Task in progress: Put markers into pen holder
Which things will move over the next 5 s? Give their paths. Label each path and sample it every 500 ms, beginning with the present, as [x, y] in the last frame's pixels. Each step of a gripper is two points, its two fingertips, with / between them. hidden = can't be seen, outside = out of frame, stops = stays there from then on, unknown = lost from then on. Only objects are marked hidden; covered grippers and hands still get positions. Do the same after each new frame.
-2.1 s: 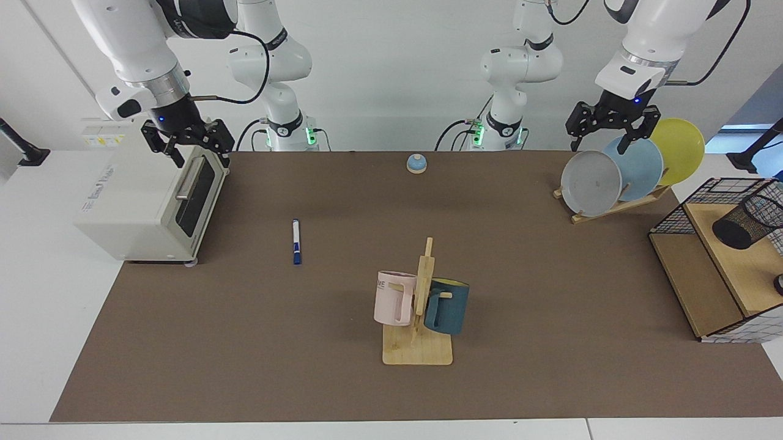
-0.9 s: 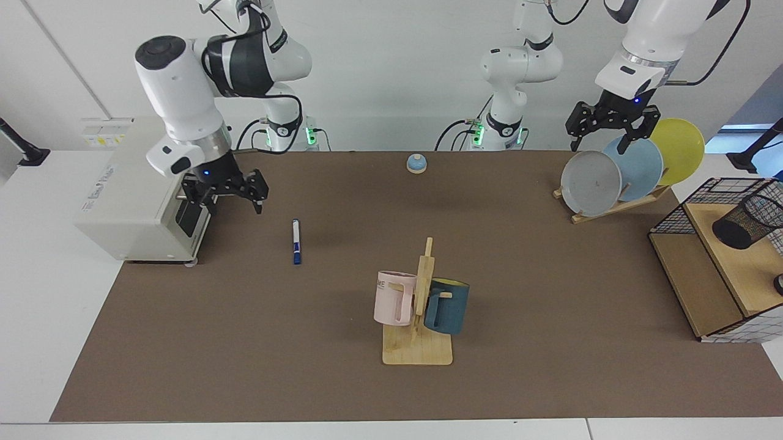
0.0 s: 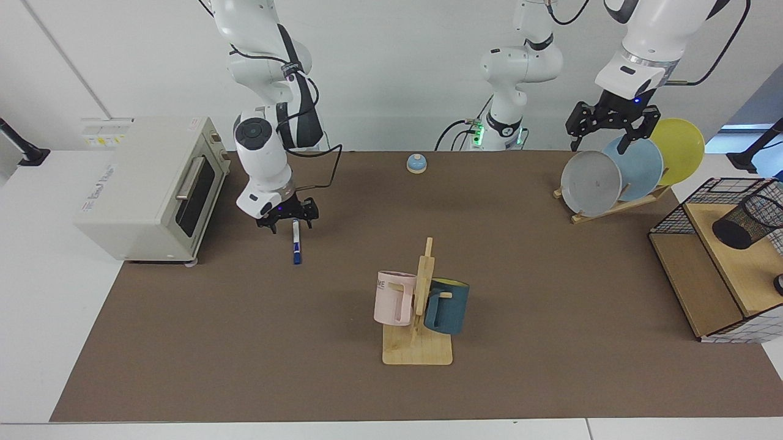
white marker with blue cap: [296, 242] [296, 242] [296, 242] [296, 242] [295, 242] [301, 225] [336, 192] [388, 167] [428, 155] [453, 154] [456, 152]
robot's left gripper: [575, 149]/[618, 151] [560, 146]/[604, 154] [520, 146]/[558, 163] [497, 136]/[525, 164] [503, 141]/[523, 172] [503, 142]/[522, 172] [512, 144]/[530, 173] [516, 145]/[526, 174] [505, 142]/[508, 170] [490, 143]/[492, 171] [477, 151]/[477, 173]
robot's right gripper: [277, 232]/[309, 227] [283, 228]/[313, 225] [288, 228]/[309, 226] [294, 228]/[300, 228] [292, 231]/[298, 230] [294, 215]/[301, 213] [314, 181]/[320, 178] [360, 169]/[363, 164] [401, 156]/[403, 152] [424, 159]/[427, 154] [427, 152]/[429, 147]

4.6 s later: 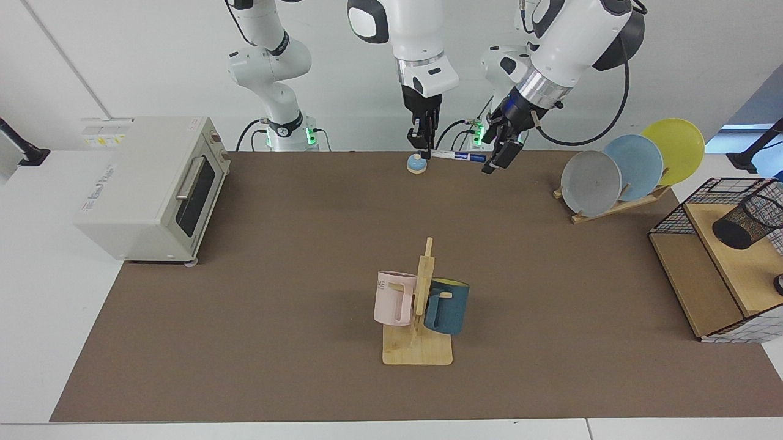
white marker with blue cap: [455, 155] [456, 150] [457, 148] [458, 147] [458, 148] [458, 148] [458, 148] [460, 148] [495, 157] [542, 167] [667, 162]
robot's left gripper: [484, 143]/[484, 170] [476, 155]/[476, 171] [473, 159]/[473, 165] [475, 147]/[474, 154] [475, 147]/[474, 153] [475, 147]/[475, 153] [475, 147]/[475, 153] [477, 147]/[477, 152] [487, 149]/[487, 155] [571, 157]/[573, 163] [698, 137]/[703, 142]
robot's right gripper: [427, 158]/[429, 154] [427, 153]/[430, 149] [429, 151]/[431, 146] [430, 152]/[432, 147] [430, 151]/[433, 147] [431, 151]/[433, 147] [431, 151]/[433, 147] [430, 158]/[438, 144] [422, 160]/[436, 135] [305, 174]/[340, 154] [163, 196]/[214, 189]

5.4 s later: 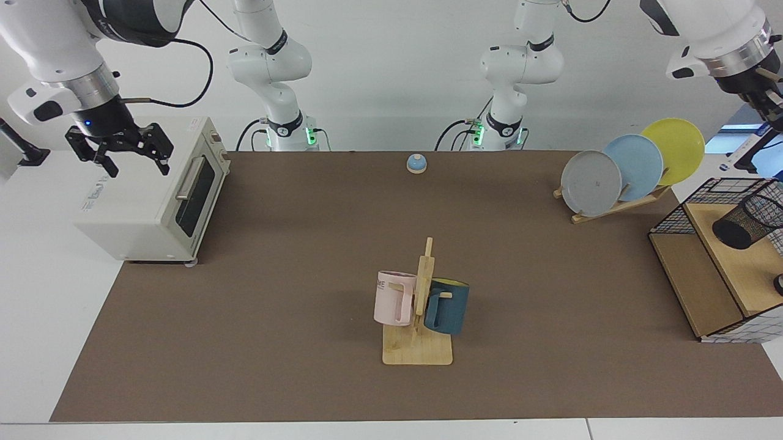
white marker with blue cap: [749, 147] [773, 159] [780, 174] [779, 188] [778, 201] [771, 206] [763, 219] stops
robot's left gripper: [771, 117]/[778, 122] outside outside outside outside outside [742, 174]/[782, 195] [621, 190]/[657, 212] [526, 190]/[564, 206] [529, 183]/[573, 191] [560, 181]/[606, 185]
robot's right gripper: [117, 176]/[165, 174] [131, 159]/[177, 156] [146, 160]/[192, 156] [155, 161]/[202, 156] [153, 160]/[199, 156] [153, 161]/[200, 156] [147, 160]/[193, 157] [160, 161]/[207, 156] stops

